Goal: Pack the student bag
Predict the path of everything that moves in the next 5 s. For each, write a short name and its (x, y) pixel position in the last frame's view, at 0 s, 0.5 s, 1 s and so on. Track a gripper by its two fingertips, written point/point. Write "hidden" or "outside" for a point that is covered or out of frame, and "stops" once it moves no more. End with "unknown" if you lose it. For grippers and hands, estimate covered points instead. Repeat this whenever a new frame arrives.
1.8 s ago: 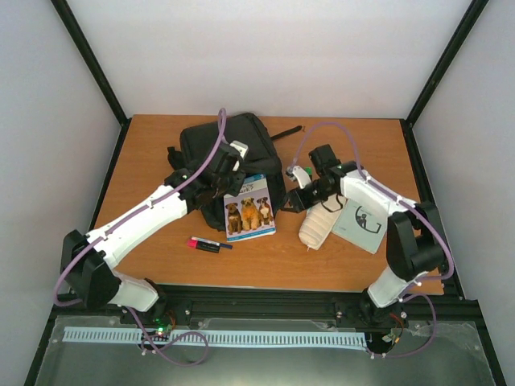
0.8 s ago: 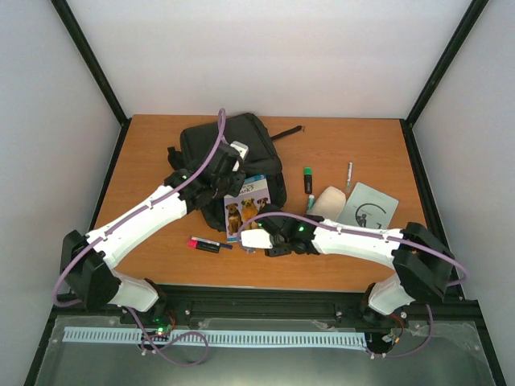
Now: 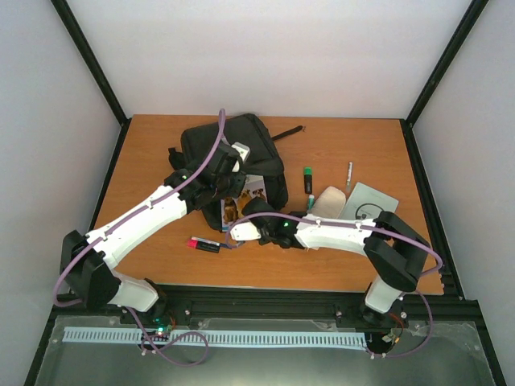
book with dogs on the cover: (244, 199) (240, 185) (238, 173) (239, 171) (240, 168) hidden hidden hidden hidden hidden hidden
robot's left gripper: (237, 174)/(237, 174) (238, 174)/(238, 174) (239, 175)/(239, 175) (239, 175)/(239, 175) (241, 178)/(241, 178) (246, 194)/(246, 194) (248, 214)/(252, 216) (241, 199)/(266, 207) (265, 183)/(291, 192) (290, 178)/(316, 187) (317, 191)/(346, 208)
robot's right gripper: (256, 222)/(254, 216) (256, 208)/(255, 203) (249, 195)/(247, 191) (254, 196)/(251, 190) (277, 232)/(275, 221) (301, 216)/(307, 203) (314, 205)/(325, 194) (341, 181)/(356, 174) (373, 188)/(389, 186) (389, 208)/(405, 207) (382, 221)/(398, 220)

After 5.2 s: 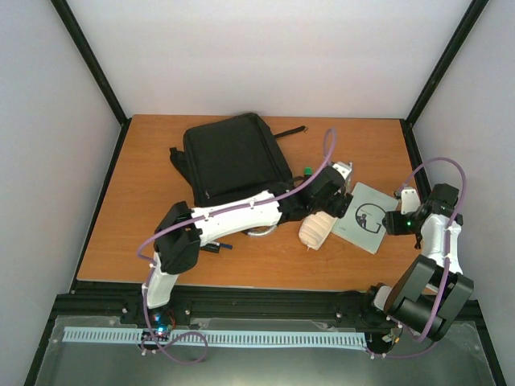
pale green book with a large G: (365, 217) (365, 217) (365, 217) (366, 217) (368, 220) (369, 227) (369, 235) stops
robot's left gripper: (329, 188)/(350, 200) (341, 219)/(360, 228) (341, 224)/(363, 231) (335, 237)/(356, 244) (329, 240)/(350, 246) (329, 240)/(350, 246) (331, 241)/(350, 246) (332, 238)/(354, 243) (337, 237)/(360, 241) (340, 240)/(364, 242) (344, 242)/(368, 241)
robot's right gripper: (384, 222)/(399, 221) (385, 220)/(402, 220) (393, 189)/(409, 189) (365, 179)/(381, 176) (354, 186)/(367, 183) (350, 196)/(358, 191) (352, 203)/(364, 198) (388, 218)/(404, 218) (384, 240)/(397, 242) (384, 246)/(394, 246) (386, 245)/(391, 246)

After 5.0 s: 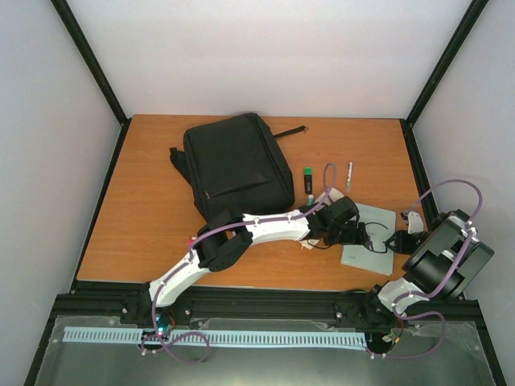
pale green book with a large G: (369, 239) (370, 236) (374, 234) (376, 236) (377, 239) (376, 240) (376, 242) (370, 249) stops
robot's left gripper: (344, 242)/(368, 241) (348, 241)/(367, 238) (352, 240)/(365, 237) (363, 254)/(370, 253) (369, 245)/(372, 244) (361, 242)/(377, 239) (349, 252)/(368, 247) (341, 254)/(360, 249) (339, 252)/(357, 247) (340, 252)/(359, 246) (347, 249)/(365, 242)
robot's right gripper: (386, 245)/(391, 246) (387, 244)/(391, 245) (389, 239)/(394, 240) (392, 235)/(398, 235) (391, 235)/(397, 235) (393, 237)/(399, 237) (395, 252)/(405, 251) (391, 266)/(399, 266) (396, 255)/(403, 255) (390, 252)/(395, 253) (389, 254)/(391, 254)

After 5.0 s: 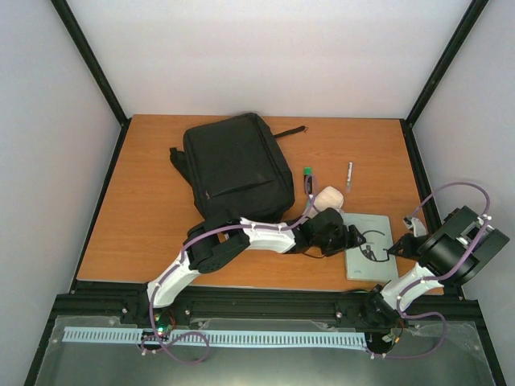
pale green book with a large G: (370, 247) (370, 245) (369, 244) (357, 229) (285, 183) (271, 164) (281, 159) (283, 157) (284, 156) (289, 160) (318, 176)
robot's left gripper: (347, 249)/(365, 242) (350, 247)/(358, 243) (353, 242)/(357, 241) (343, 223)/(347, 224) (270, 183)/(274, 183) (251, 162)/(253, 161) (260, 157)/(261, 156) (260, 155)/(261, 153) (263, 157)/(264, 156) (255, 170)/(265, 164) (230, 178)/(250, 178)
robot's right gripper: (389, 254)/(391, 254) (388, 253)/(391, 254) (389, 251)/(393, 252) (396, 228)/(410, 226) (358, 204)/(376, 195) (321, 172)/(329, 167) (300, 167)/(302, 167) (302, 163)/(301, 165) (301, 159)/(302, 161) (302, 160)/(303, 161) (329, 180)/(332, 180)

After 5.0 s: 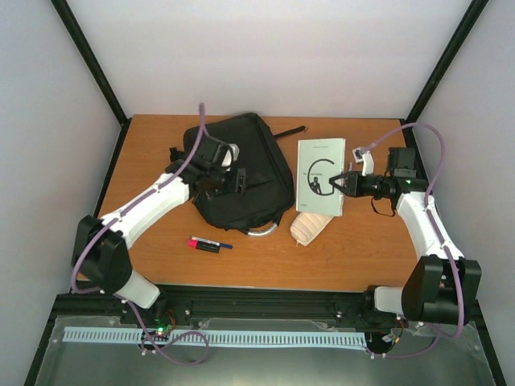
pale green book with a large G: (320, 177) (328, 173) (331, 172) (331, 173) (328, 175) (318, 190) (300, 218) (279, 224) (262, 218) (259, 218) (257, 219)
robot's left gripper: (229, 181)/(248, 183) (240, 206)/(256, 218) (229, 211)/(243, 227) (231, 218)/(238, 227) (236, 208)/(236, 208) (235, 191)/(235, 191) (236, 181)/(236, 181) (233, 178)/(233, 178) (230, 175)/(230, 175) (229, 176)/(229, 176) (225, 173)/(225, 173)
robot's right gripper: (331, 180)/(334, 180) (340, 177)/(342, 177) (341, 176)/(344, 176) (342, 177)/(344, 177) (339, 179)/(342, 180) (333, 188)/(335, 190) (314, 221)/(316, 223) (289, 218)/(291, 220) (271, 212)/(273, 214) (271, 213)/(272, 215) (266, 211)/(268, 213)

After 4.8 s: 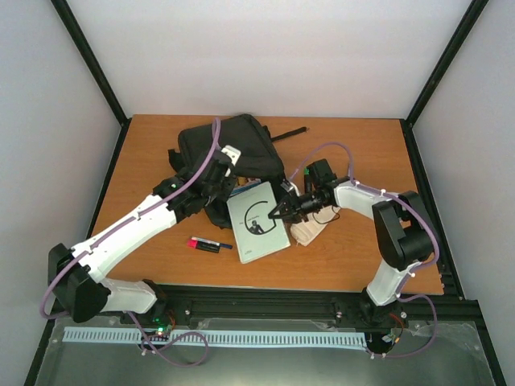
black backpack: (231, 171) (224, 173) stops
pale green book with a large G: (258, 222) (254, 213) (253, 211) (253, 214) (253, 215) (252, 213) (246, 208) (241, 198) (241, 198) hidden hidden
robot's left gripper: (224, 173)/(224, 173) (227, 174)/(227, 174) (227, 176)/(227, 176) (227, 177)/(227, 177) (228, 178)/(228, 178) (228, 179)/(228, 179) (231, 180)/(231, 180) stops
robot's right gripper: (269, 217)/(271, 219) (261, 200)/(263, 202) (259, 204)/(265, 210) (267, 202)/(278, 201) (272, 252)/(277, 231) (279, 244)/(281, 222) (277, 226)/(277, 211) (266, 215)/(266, 201) (264, 219)/(263, 214) (258, 213)/(258, 212) (245, 195)/(246, 195)

